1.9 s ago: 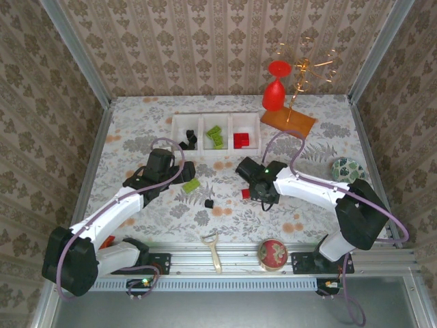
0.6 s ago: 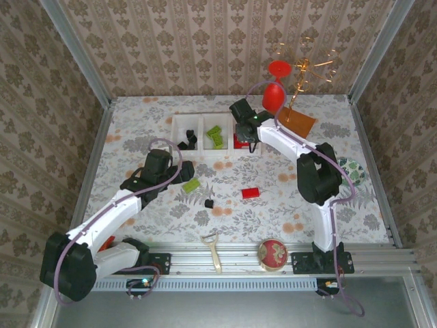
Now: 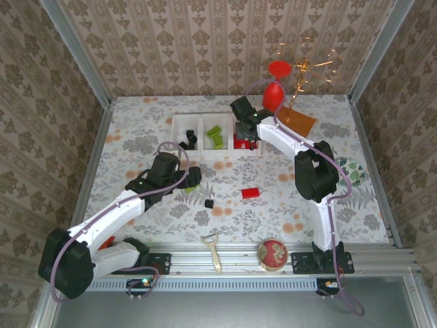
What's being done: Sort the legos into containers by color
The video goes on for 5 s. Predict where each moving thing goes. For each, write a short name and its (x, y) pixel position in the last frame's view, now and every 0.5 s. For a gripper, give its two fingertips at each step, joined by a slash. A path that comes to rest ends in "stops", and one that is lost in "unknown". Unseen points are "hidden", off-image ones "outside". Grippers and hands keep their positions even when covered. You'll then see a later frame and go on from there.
robot's left gripper: (173, 174)/(196, 172) (188, 187)/(208, 189) (197, 200)/(217, 205) (198, 203)/(217, 207) (198, 203)/(218, 208) (204, 202)/(217, 205) (205, 202)/(213, 204) (190, 182)/(198, 182) (167, 154)/(174, 153) (172, 136)/(180, 135) (172, 132)/(183, 132)
robot's right gripper: (243, 134)/(255, 134) (241, 141)/(257, 141) (245, 157)/(270, 158) (249, 157)/(274, 159) (250, 157)/(274, 159) (250, 157)/(275, 159) (250, 157)/(275, 159) (250, 159)/(275, 161) (245, 161)/(270, 163) (237, 164)/(262, 164) (231, 168)/(256, 168)

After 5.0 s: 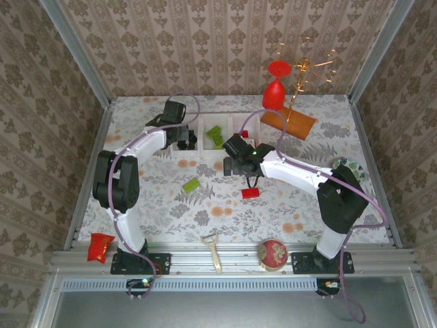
lime green lego brick: (190, 185) (190, 185) (190, 185) (190, 185) (190, 185) (190, 185) (191, 186) (192, 187) (195, 187) (197, 188) (200, 186)
robot's left gripper: (172, 132)/(183, 132) (162, 133)/(180, 131) (138, 148)/(163, 141) (124, 158)/(148, 148) (123, 161)/(146, 150) stops
robot's right gripper: (231, 168)/(256, 168) (221, 173)/(246, 171) (205, 177)/(229, 172) (192, 180)/(215, 173) (192, 181)/(215, 173) (183, 180)/(205, 171) (182, 180)/(203, 171) (191, 186)/(212, 176) (195, 187)/(211, 181) (195, 187)/(205, 182) (193, 186)/(201, 182)

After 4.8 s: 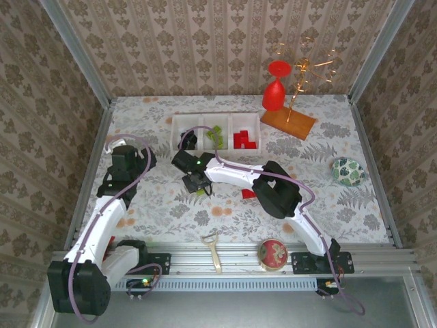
lime green lego brick: (198, 188) (202, 183) (206, 178) (213, 147) (211, 133) (210, 132) stops
robot's right gripper: (193, 186)/(201, 182) (194, 185)/(200, 182) (200, 175)/(207, 173) (207, 139)/(214, 138) (204, 126)/(211, 124) (205, 123)/(215, 120) (209, 126)/(222, 123) (234, 150)/(252, 149) (238, 179)/(257, 181) (233, 186)/(253, 189) (234, 184)/(254, 187)

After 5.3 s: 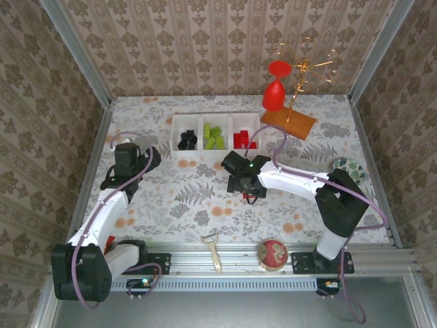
long red lego brick: (250, 193) hidden hidden (242, 189) (241, 187) hidden (242, 137) (243, 138) (245, 138) stops
robot's left gripper: (130, 164)/(152, 153) (131, 164)/(152, 152) (130, 164)/(152, 152) (130, 164)/(152, 152) (130, 163)/(151, 152) (129, 164)/(150, 152) (128, 164)/(150, 152) (128, 164)/(150, 152) (126, 164)/(147, 152) (120, 168)/(143, 157) (120, 172)/(145, 166)
robot's right gripper: (236, 188)/(257, 191) (239, 195)/(259, 199) (235, 190)/(255, 193) (236, 188)/(250, 189) (238, 187)/(245, 187) (241, 148)/(248, 148) (241, 131)/(248, 130) (241, 133)/(252, 131) (247, 140)/(261, 137) (264, 145)/(286, 145) (295, 151)/(322, 155)

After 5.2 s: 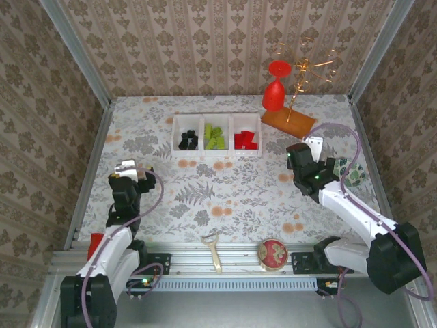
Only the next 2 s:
robot's left gripper: (120, 172)/(146, 168) (126, 167)/(150, 164) (128, 162)/(151, 161) (137, 152)/(159, 154) (137, 153)/(160, 155)
robot's right gripper: (299, 155)/(326, 159) (303, 152)/(330, 157) (301, 150)/(326, 153) (292, 155)/(315, 155) (290, 153)/(313, 153)

